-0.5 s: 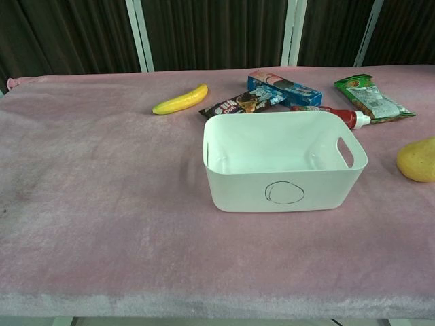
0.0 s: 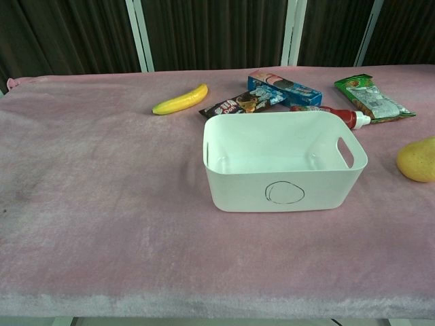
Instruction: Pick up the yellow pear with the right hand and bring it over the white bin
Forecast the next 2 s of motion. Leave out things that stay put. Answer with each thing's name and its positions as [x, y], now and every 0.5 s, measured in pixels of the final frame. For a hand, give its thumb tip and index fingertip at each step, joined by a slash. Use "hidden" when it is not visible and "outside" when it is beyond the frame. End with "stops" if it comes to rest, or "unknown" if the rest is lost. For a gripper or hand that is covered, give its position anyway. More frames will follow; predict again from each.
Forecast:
yellow pear: [421, 160] [421, 160] [420, 160] [413, 122] [354, 105]
right robot hand: outside outside [418, 189]/[390, 137] [402, 151]/[389, 107] [341, 134]/[334, 93]

